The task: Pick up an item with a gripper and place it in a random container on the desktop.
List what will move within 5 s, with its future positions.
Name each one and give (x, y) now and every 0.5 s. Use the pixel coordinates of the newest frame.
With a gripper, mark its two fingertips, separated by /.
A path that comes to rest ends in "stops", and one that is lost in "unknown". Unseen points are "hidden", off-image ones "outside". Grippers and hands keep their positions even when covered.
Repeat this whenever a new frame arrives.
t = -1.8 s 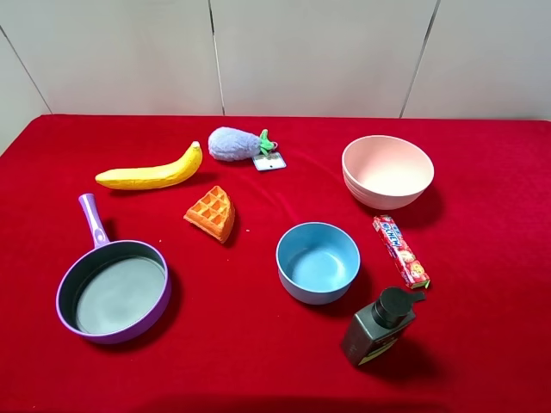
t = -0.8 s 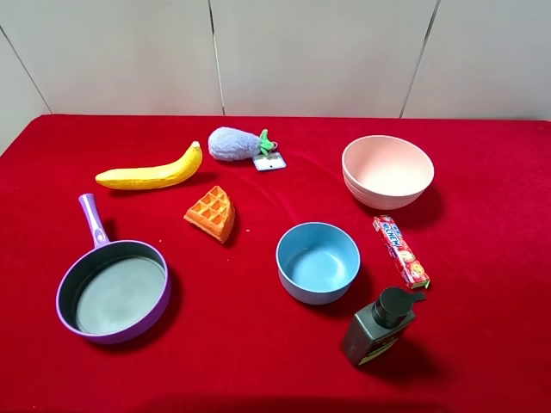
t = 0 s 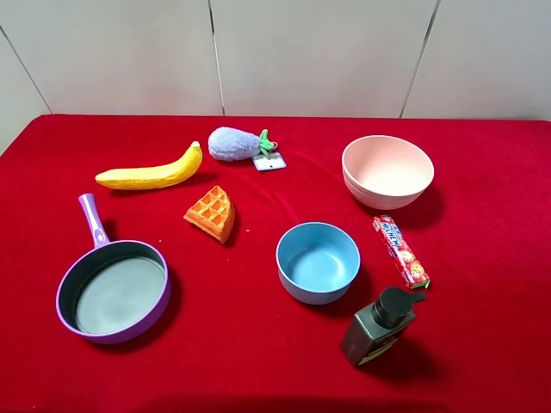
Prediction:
black two-finger gripper: outside (0, 167)/(11, 176) (0, 154)/(54, 163) (53, 149)/(124, 158) (116, 171)/(184, 177) (148, 191)/(215, 195) (164, 204)/(230, 209) (171, 217)/(236, 220) (179, 224)/(241, 226) (187, 223)/(238, 224) (190, 222)/(237, 223)

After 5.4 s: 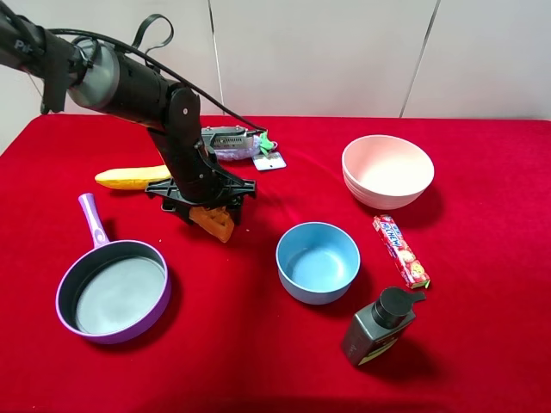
orange toy waffle wedge: (214, 214) (203, 203) (186, 197) (162, 199) (124, 218) (91, 250) (94, 268) (104, 282) (109, 288) (113, 291) (114, 292)
black two-finger gripper: (190, 222)/(237, 224) (178, 212)/(228, 214) (158, 206)/(213, 209) (131, 206)/(189, 213) (91, 224)/(153, 234) (57, 253)/(122, 265) (62, 270)/(121, 279) (74, 284)/(129, 291) (73, 286)/(136, 293) (70, 286)/(143, 293) (39, 273)/(125, 281)

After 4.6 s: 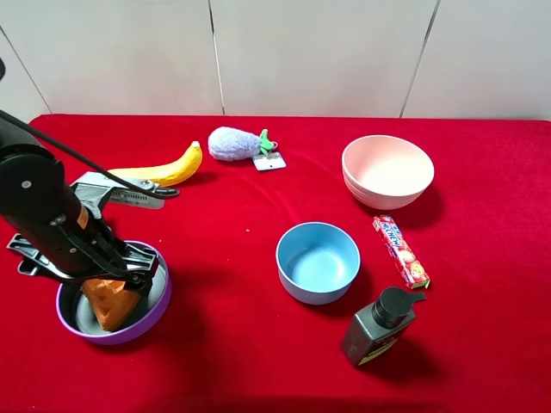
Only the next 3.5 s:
black two-finger gripper: (69, 286)/(145, 293) (32, 270)/(120, 278) (6, 250)/(82, 260) (0, 246)/(29, 258) outside outside outside outside

